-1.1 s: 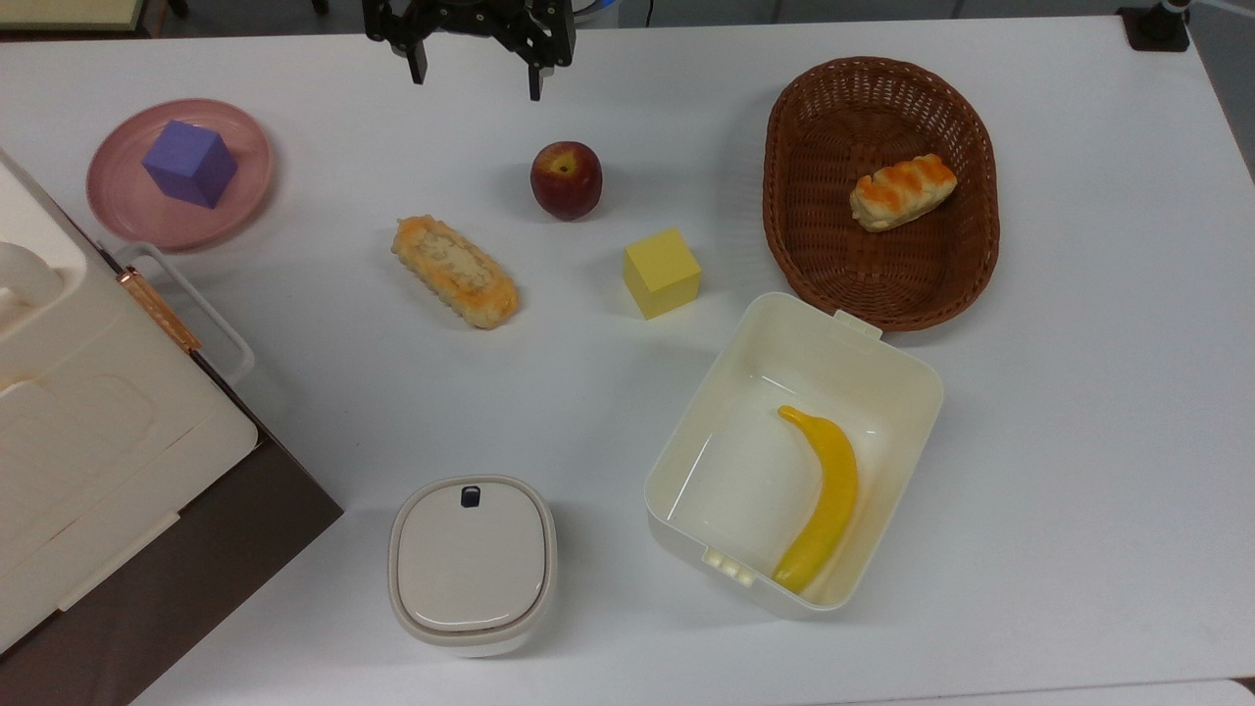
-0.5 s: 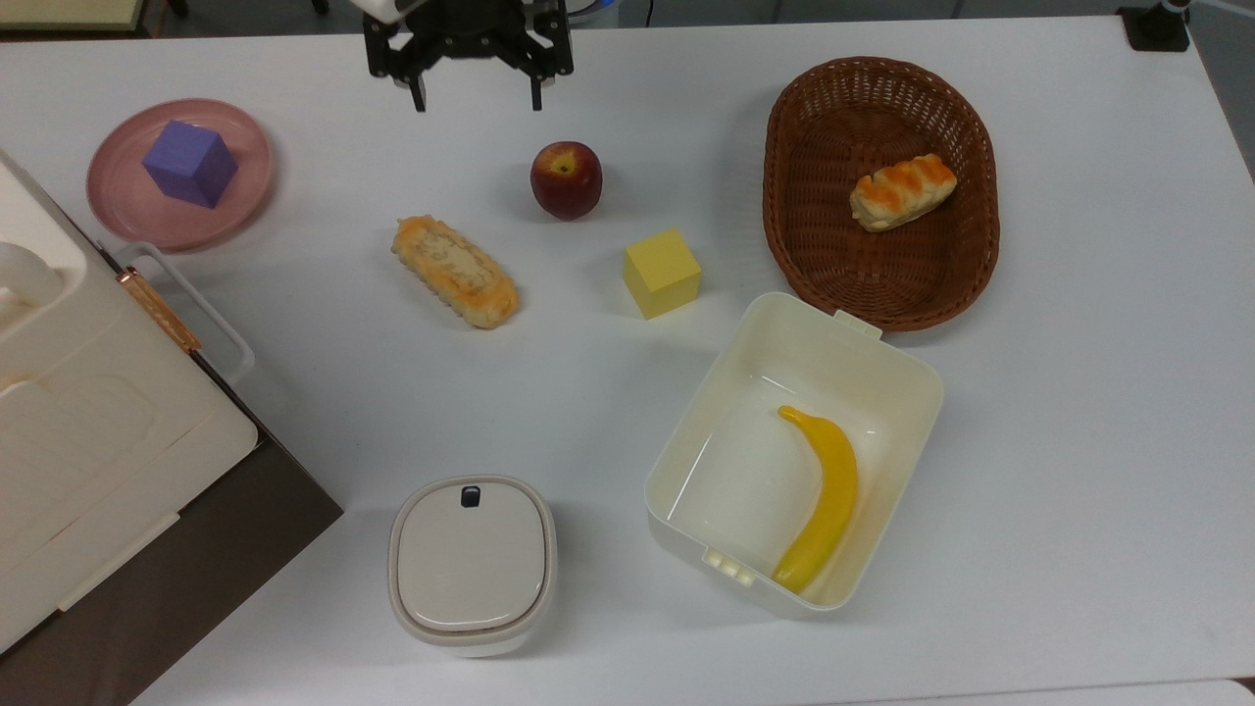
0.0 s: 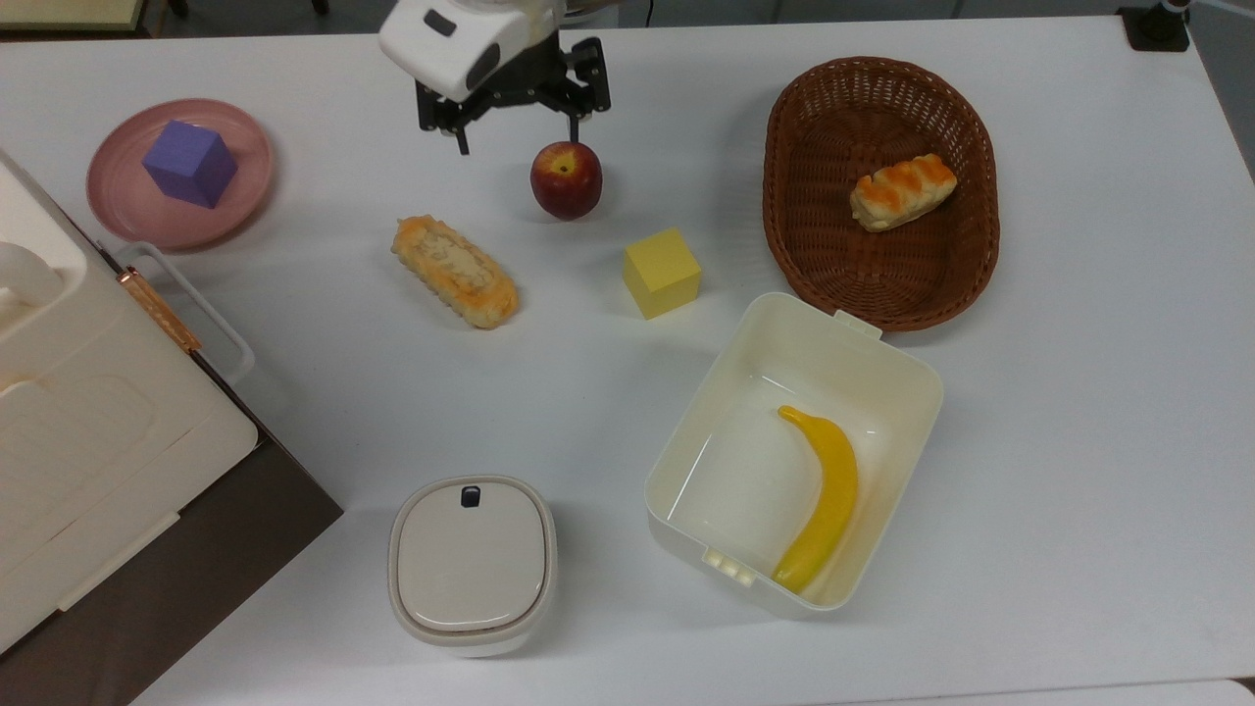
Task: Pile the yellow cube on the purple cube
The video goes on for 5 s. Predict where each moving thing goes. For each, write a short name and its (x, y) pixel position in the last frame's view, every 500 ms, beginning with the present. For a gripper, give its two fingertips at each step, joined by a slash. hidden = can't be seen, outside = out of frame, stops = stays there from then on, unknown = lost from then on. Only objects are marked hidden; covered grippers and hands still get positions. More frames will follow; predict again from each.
yellow cube: (663, 273) (663, 273) (664, 275) (665, 278) (665, 278) (662, 280) (619, 272) (479, 229) (274, 168) (198, 129) (173, 127)
gripper: (468, 143)/(568, 133) (538, 202)/(628, 184) (594, 247)/(672, 223) (605, 260)/(682, 235) (606, 260)/(683, 231) (615, 272)/(688, 246) (615, 271)/(659, 255) (446, 216)/(497, 205) (219, 145)/(271, 131) (152, 106)/(203, 92) (131, 113)/(186, 98)

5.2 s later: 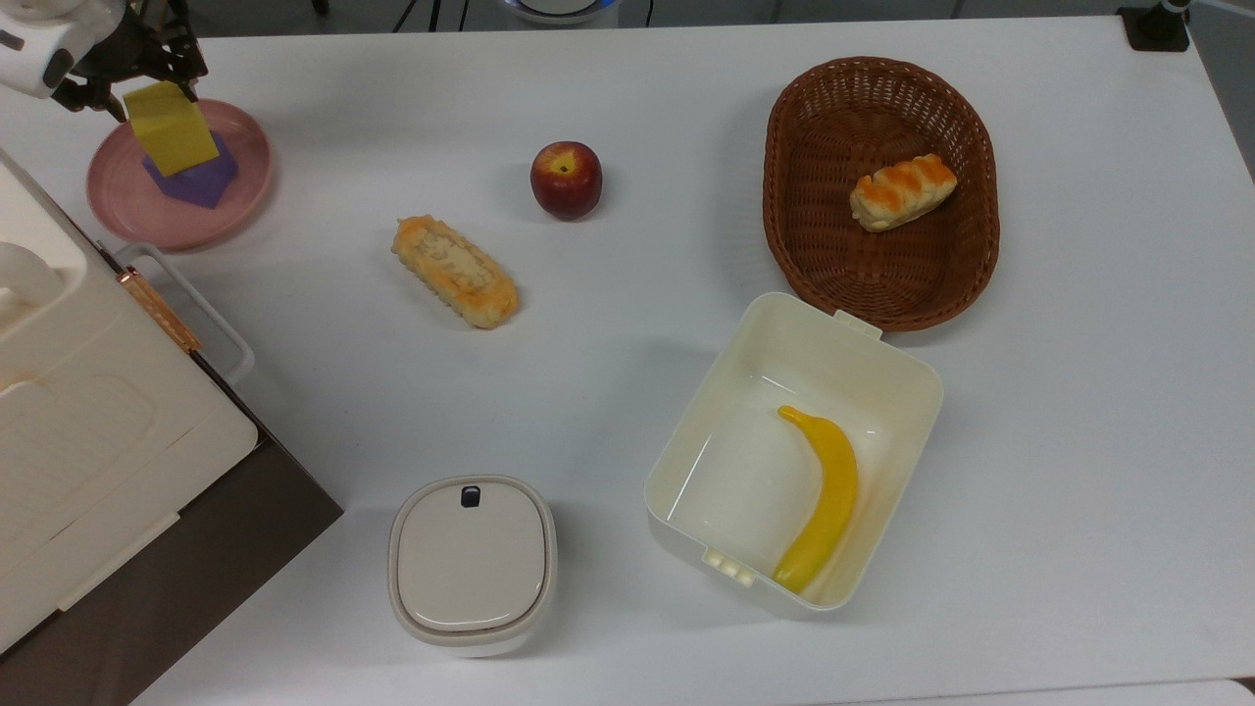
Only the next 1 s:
gripper: (123, 112)/(188, 95) (81, 101)/(172, 80) (156, 95)/(260, 85)

